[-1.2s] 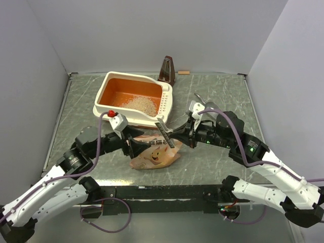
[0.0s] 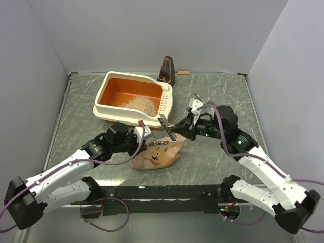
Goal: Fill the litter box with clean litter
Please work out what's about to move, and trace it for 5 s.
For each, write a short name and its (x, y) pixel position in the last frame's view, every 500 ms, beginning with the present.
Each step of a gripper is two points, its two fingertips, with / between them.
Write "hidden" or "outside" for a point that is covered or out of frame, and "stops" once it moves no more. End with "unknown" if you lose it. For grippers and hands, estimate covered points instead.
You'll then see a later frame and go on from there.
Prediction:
orange cat litter bag: (156, 152) (156, 153) (155, 153) (155, 153) (155, 153) (154, 153) (154, 154) (153, 154) (152, 154) stops
long bag clip: (167, 127) (164, 133) (162, 136) (161, 135) (160, 135) (161, 138) (161, 143) (160, 144) (159, 145) stops
robot's left gripper: (145, 147)/(146, 149) (145, 148)/(145, 148) (144, 149)/(144, 149) (144, 149)/(144, 149) (144, 149)/(144, 149) (144, 149)/(144, 149) (144, 149)/(144, 149) (144, 149)/(144, 149) (143, 148)/(143, 149) (141, 149)/(141, 149) (139, 150)/(139, 150)
robot's right gripper: (172, 128)/(172, 127) (167, 134)/(167, 133) (166, 135)/(166, 134) (166, 134)/(166, 133) (163, 133)/(163, 132) (166, 138)/(166, 137) (164, 141)/(163, 140) (167, 142)/(166, 141) (165, 144)/(165, 143) (161, 145)/(161, 144) (160, 152)/(158, 141)

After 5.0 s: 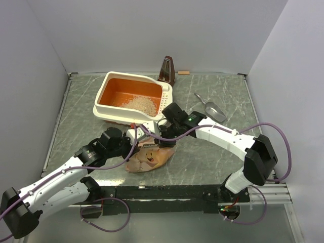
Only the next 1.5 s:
robot's left gripper: (139, 150)/(139, 150) (140, 149)/(140, 150) (143, 143)/(147, 151) (136, 121)/(148, 137)
robot's right gripper: (160, 149)/(159, 143) (161, 153)/(160, 136) (158, 123)/(171, 107) (172, 112)/(190, 105)

